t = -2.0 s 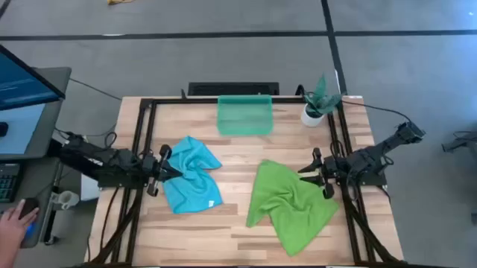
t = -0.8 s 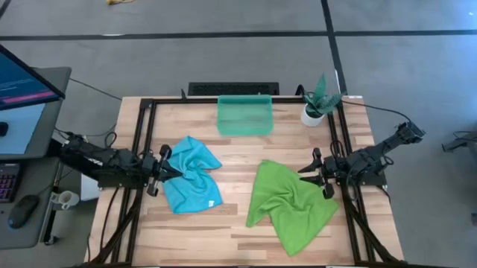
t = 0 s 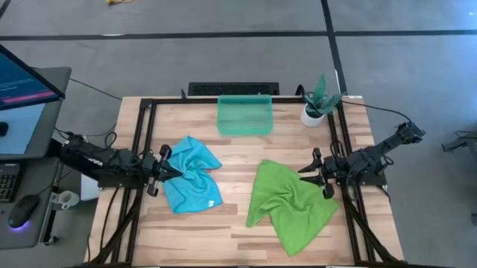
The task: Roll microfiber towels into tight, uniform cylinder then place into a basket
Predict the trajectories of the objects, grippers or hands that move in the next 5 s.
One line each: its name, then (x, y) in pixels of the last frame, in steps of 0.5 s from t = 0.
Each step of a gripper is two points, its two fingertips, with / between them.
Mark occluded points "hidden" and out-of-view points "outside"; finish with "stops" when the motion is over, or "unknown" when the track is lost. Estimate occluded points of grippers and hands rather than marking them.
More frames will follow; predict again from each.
robot's right gripper: (299, 179)/(298, 172) (299, 179)/(297, 172) (299, 179)/(298, 172) (299, 179)/(298, 172) (299, 179)/(297, 172) (301, 176)/(299, 169) (302, 158)/(301, 152) (294, 158)/(294, 154) (282, 179)/(282, 176) (281, 189)/(282, 188) (287, 215)/(287, 215)

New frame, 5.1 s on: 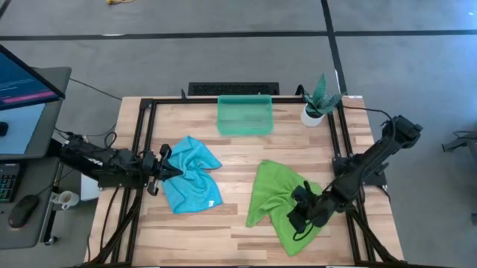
green microfiber towel: (291, 204) (291, 204) (291, 204) (287, 202) (274, 196) stops
robot's right gripper: (287, 219)/(287, 218) (286, 220)/(286, 220) (273, 184)/(274, 183) (265, 175)/(265, 175) (246, 155)/(247, 155) (247, 171)/(247, 171) (266, 203)/(266, 203) (281, 215)/(281, 214) (293, 228)/(294, 226) (291, 235)/(294, 228) (288, 250)/(292, 241)

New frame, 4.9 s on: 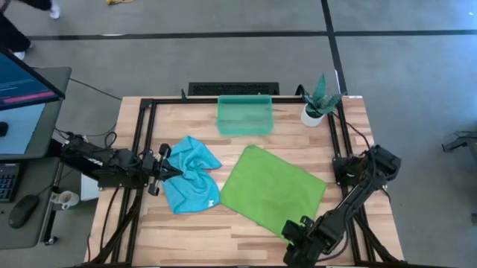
robot's left gripper: (183, 173)/(183, 173) (183, 173)/(183, 173) (183, 173)/(183, 173) (183, 173)/(183, 173) (183, 170)/(182, 175) (181, 164)/(181, 170) (196, 166)/(196, 172) (216, 182)/(215, 187) (225, 196)/(223, 201) (227, 201)/(225, 205) (228, 196)/(227, 199)
robot's right gripper: (287, 250)/(291, 241) (291, 247)/(295, 240) (292, 247)/(295, 242) (292, 242)/(296, 237) (293, 236)/(294, 236) (293, 229)/(293, 229) stops

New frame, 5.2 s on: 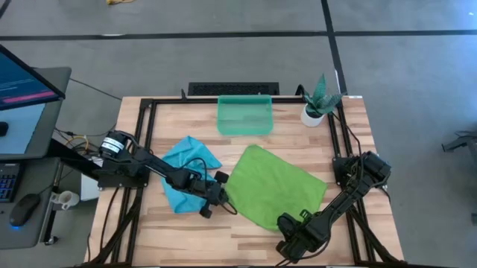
green microfiber towel: (274, 192) (274, 195) (266, 200) (257, 203) (258, 201) (255, 201) stops
robot's left gripper: (227, 199)/(227, 199) (223, 199)/(223, 199) (218, 193)/(218, 193) (212, 184)/(212, 184) (215, 179)/(215, 179) (202, 194)/(202, 194) (203, 194)/(202, 197) (203, 200)/(201, 206) (199, 198)/(197, 204) (199, 194)/(197, 200) (201, 200)/(201, 200)
robot's right gripper: (288, 234)/(288, 234) (286, 245)/(286, 245) (275, 251)/(275, 251) (272, 253)/(272, 253) (282, 237)/(282, 237) (271, 240)/(271, 240) stops

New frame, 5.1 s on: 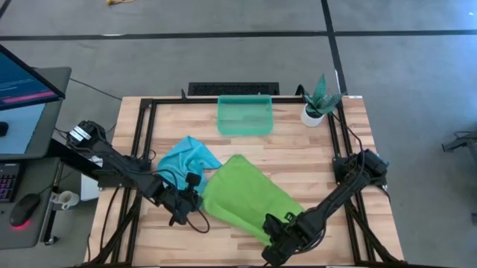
green microfiber towel: (252, 202) (257, 202) (259, 199) (260, 197) stops
robot's left gripper: (203, 200)/(203, 200) (207, 185)/(207, 185) (217, 171)/(217, 171) (222, 166)/(222, 166) (222, 166)/(222, 166) (221, 163)/(221, 167) (216, 169)/(215, 174) (216, 173)/(215, 178) (214, 176)/(213, 181) (226, 176)/(225, 181) (227, 179)/(227, 184)
robot's right gripper: (273, 242)/(273, 242) (281, 243)/(281, 243) (288, 228)/(288, 228) (294, 219)/(294, 219) (292, 215)/(292, 215) (291, 215)/(291, 215) (292, 213)/(293, 213) (296, 213)/(297, 213) (294, 214)/(299, 211) (298, 215)/(302, 212) (293, 214)/(296, 211)

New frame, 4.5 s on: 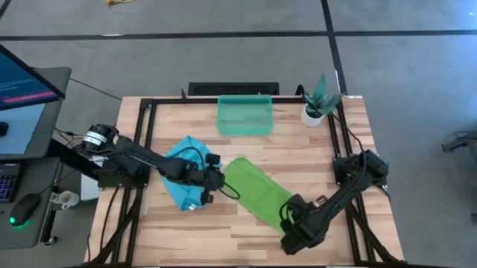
robot's left gripper: (225, 176)/(224, 180) (227, 179)/(226, 184) (226, 171)/(226, 176) (229, 168)/(228, 172) (210, 163)/(210, 168) (214, 157)/(214, 161) (221, 156)/(222, 161) (233, 149)/(235, 157) (233, 151)/(234, 158) (233, 154)/(233, 162) (234, 156)/(235, 163)
robot's right gripper: (300, 214)/(305, 210) (292, 213)/(295, 211) (296, 221)/(299, 219) (295, 226)/(298, 225) (288, 208)/(290, 206) (282, 171)/(285, 168) (289, 161)/(292, 158) stops

